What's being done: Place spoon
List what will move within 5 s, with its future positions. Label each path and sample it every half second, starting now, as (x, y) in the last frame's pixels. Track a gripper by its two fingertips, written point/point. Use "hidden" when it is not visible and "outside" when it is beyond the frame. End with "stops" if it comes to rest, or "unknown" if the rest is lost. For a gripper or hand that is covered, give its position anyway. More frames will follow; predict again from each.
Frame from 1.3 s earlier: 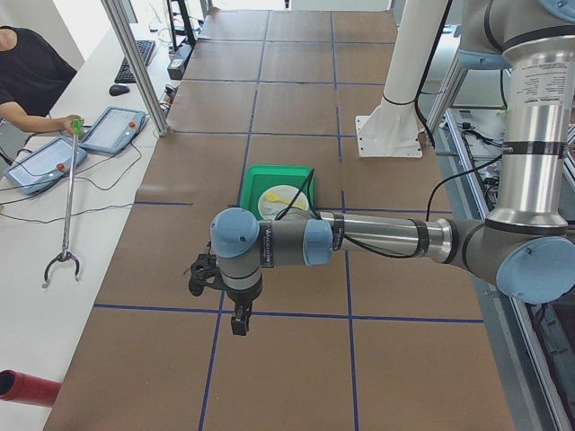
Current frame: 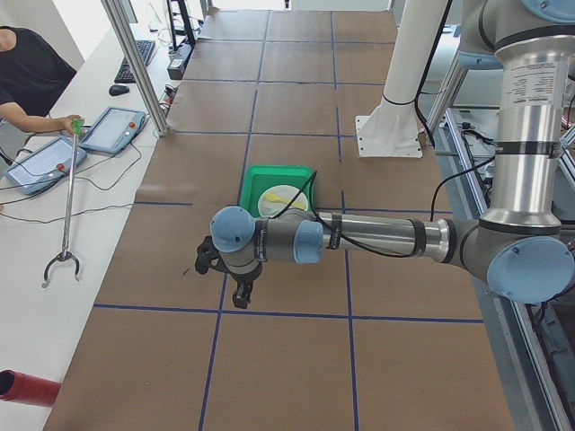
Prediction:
yellow plastic spoon: (284, 201) hidden hidden (284, 201) (284, 201) (284, 201) (284, 201) (283, 198) (280, 187) (279, 179) (281, 181)
robot gripper: (240, 308)/(243, 302) (232, 251)/(236, 248) (248, 227)/(252, 224) (267, 208)/(271, 205) (276, 203)/(279, 199) (278, 205)/(281, 199) (280, 204)/(282, 199) (281, 199)/(282, 197) (279, 188)/(279, 186) (278, 181)/(278, 178) (277, 181)/(277, 177)

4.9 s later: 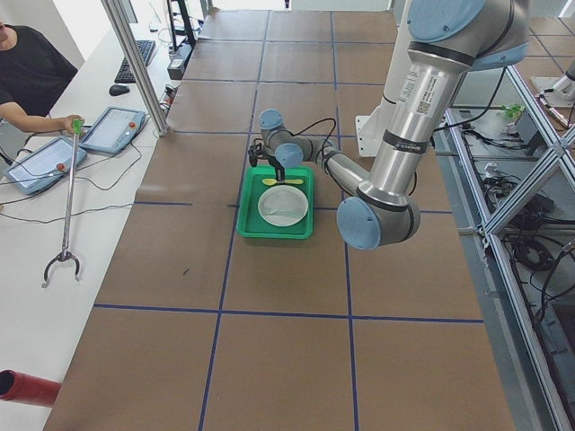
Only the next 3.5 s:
robot gripper: (280, 182)/(280, 179) (261, 175)/(261, 171) (237, 192)/(237, 189) (234, 256)/(235, 251) (241, 300)/(242, 295) (246, 320)/(248, 316) (243, 318)/(244, 313) (239, 315)/(241, 311)

